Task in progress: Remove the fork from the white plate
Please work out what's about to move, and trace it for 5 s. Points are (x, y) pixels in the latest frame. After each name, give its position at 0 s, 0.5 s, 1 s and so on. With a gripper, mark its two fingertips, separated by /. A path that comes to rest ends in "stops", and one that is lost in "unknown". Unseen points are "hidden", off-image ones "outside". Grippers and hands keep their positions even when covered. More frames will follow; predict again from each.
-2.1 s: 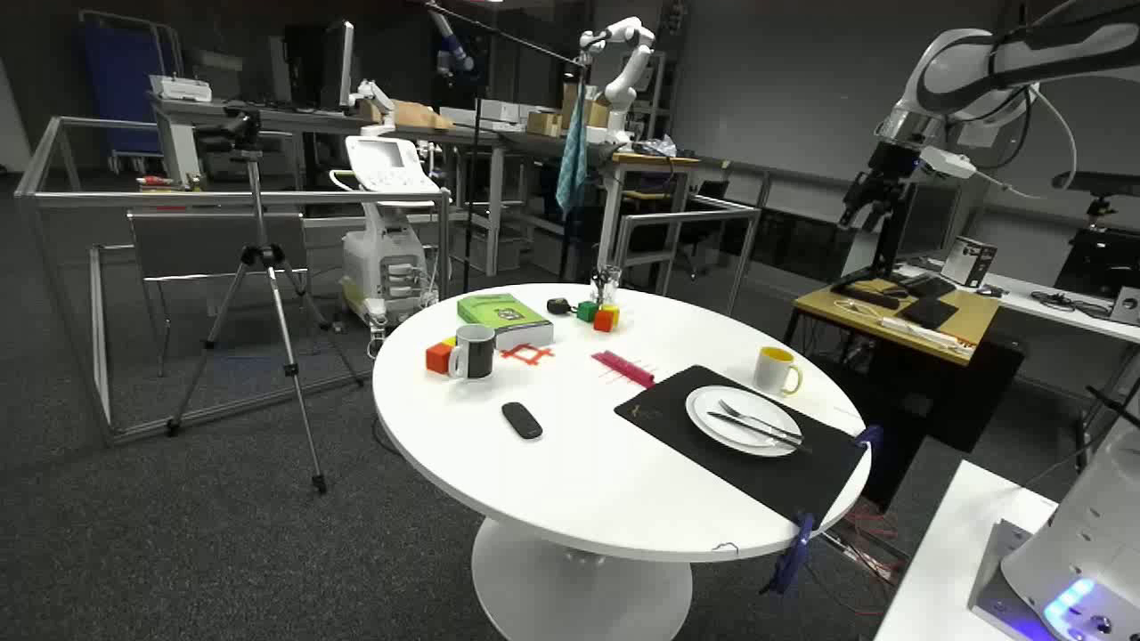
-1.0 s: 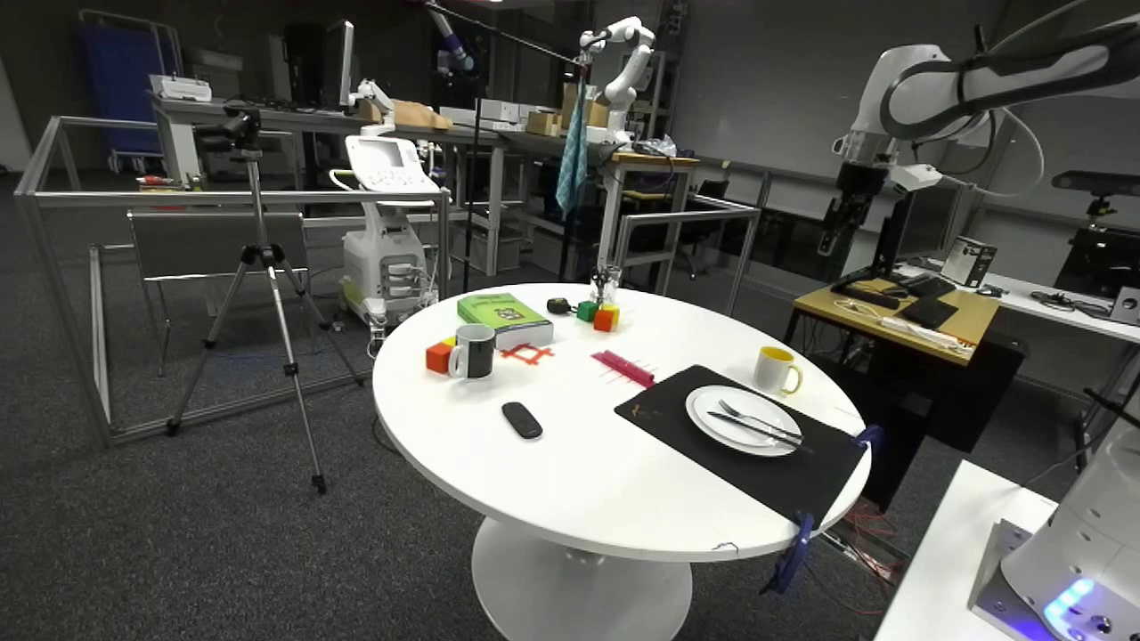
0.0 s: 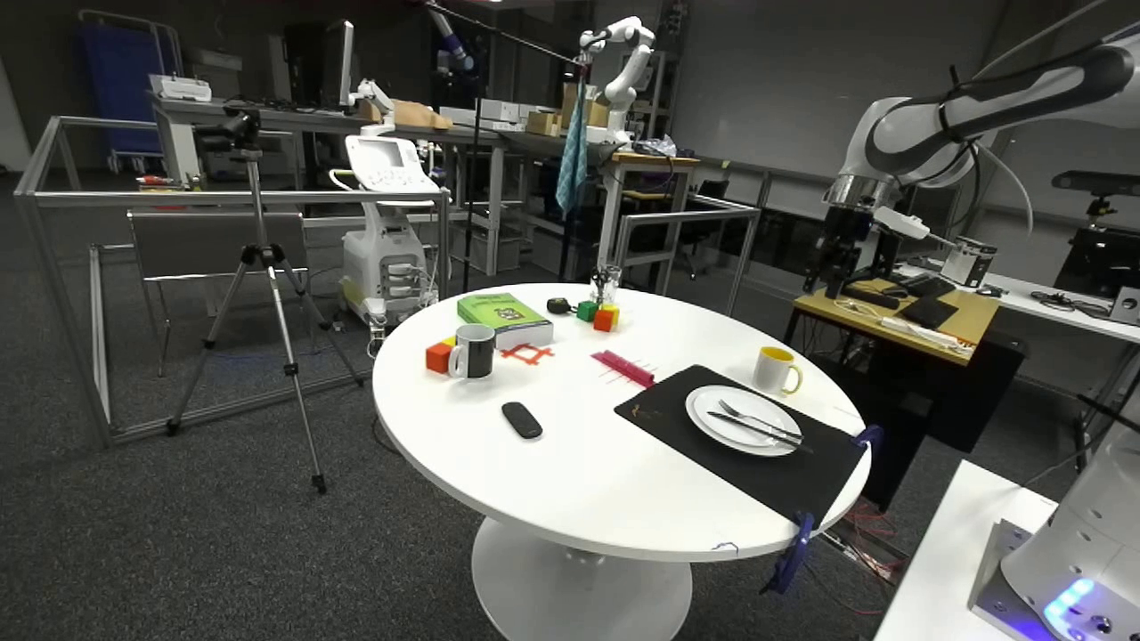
gripper: (829, 298)/(807, 296) (830, 327)/(808, 327) (829, 328)/(808, 329) (807, 345)/(788, 354) (792, 362)/(778, 376) (794, 373)/(787, 390) (792, 373)/(780, 389) (786, 387)/(768, 404) (785, 392)/(768, 411) (781, 398)/(765, 417) (776, 402)/(761, 420)

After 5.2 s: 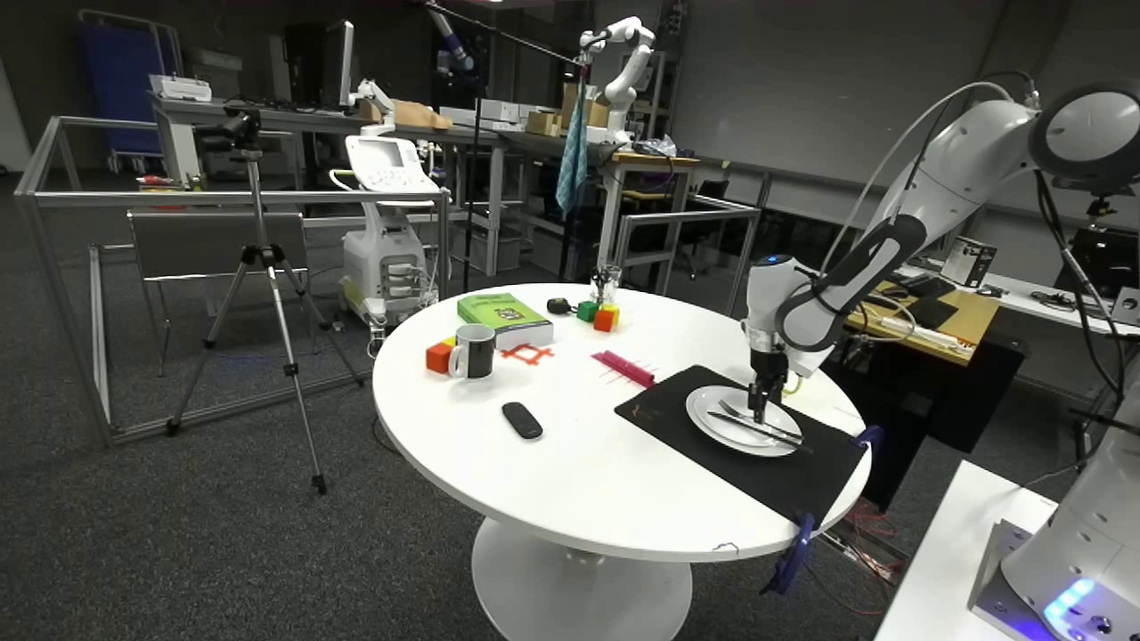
silver fork: (759, 420) (759, 420) (760, 419) (761, 418) (761, 404) (763, 384) (769, 368) (763, 364) (751, 366) (748, 368) (740, 374)
gripper: (774, 403)/(759, 422) (770, 408)/(757, 425) (764, 416)/(760, 422) (763, 418)/(762, 419) (760, 407)/(759, 409) (759, 383)/(758, 384) (770, 367)/(769, 368) (763, 366)/(762, 367) (747, 368)/(745, 369) stops

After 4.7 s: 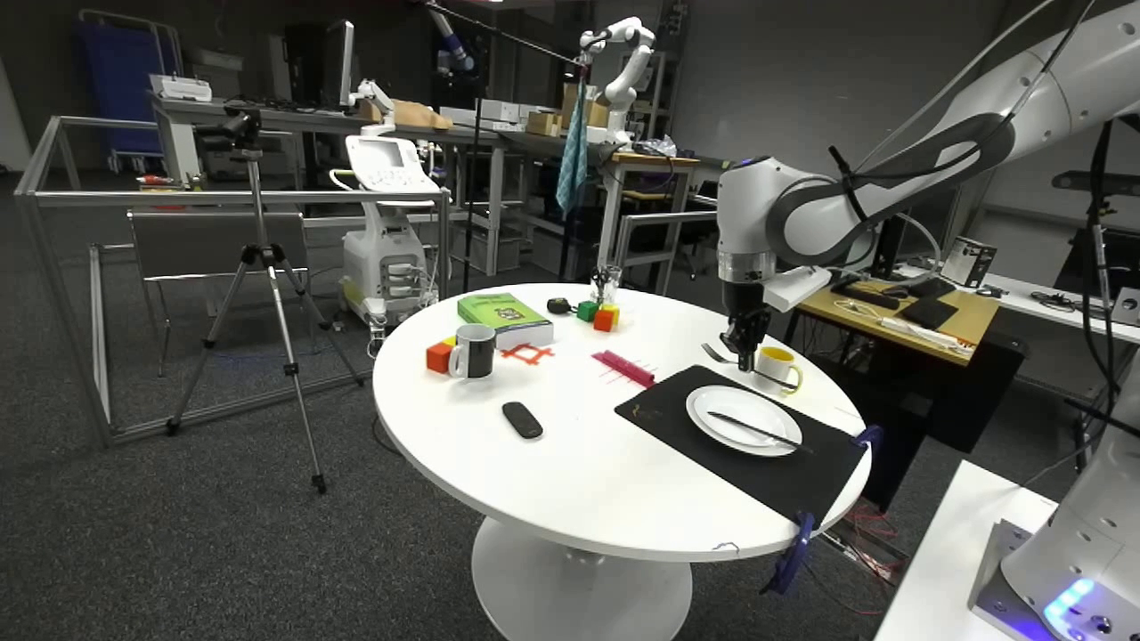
silver fork: (748, 369) (733, 378) (715, 391) (698, 407) (683, 423) (674, 438) (662, 439) (651, 448) (647, 452) (647, 462) (639, 466)
gripper: (746, 369)/(744, 370) (736, 379)/(735, 380) (710, 389)/(709, 391) (694, 407)/(693, 408) (687, 423)/(686, 426) (677, 440)/(676, 442) (663, 438)/(662, 440) (656, 447)/(654, 449) (648, 451)/(646, 453) (649, 462)/(648, 464) (641, 466)/(640, 468)

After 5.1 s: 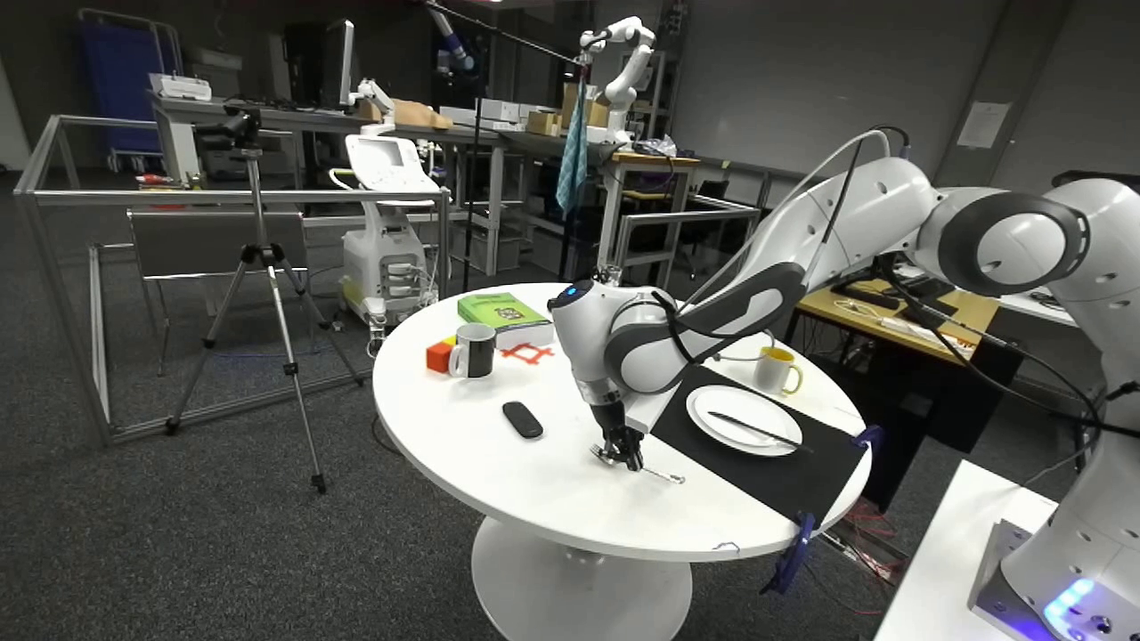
gripper: (637, 466)/(636, 468) (628, 469)/(626, 471) (624, 466)/(623, 468) (623, 462)/(619, 467) (631, 450)/(610, 474) (633, 438)/(602, 470) (646, 422)/(615, 451) (689, 414)/(665, 446) (730, 412)/(710, 442) (752, 413)/(730, 439) (756, 404)/(736, 426)

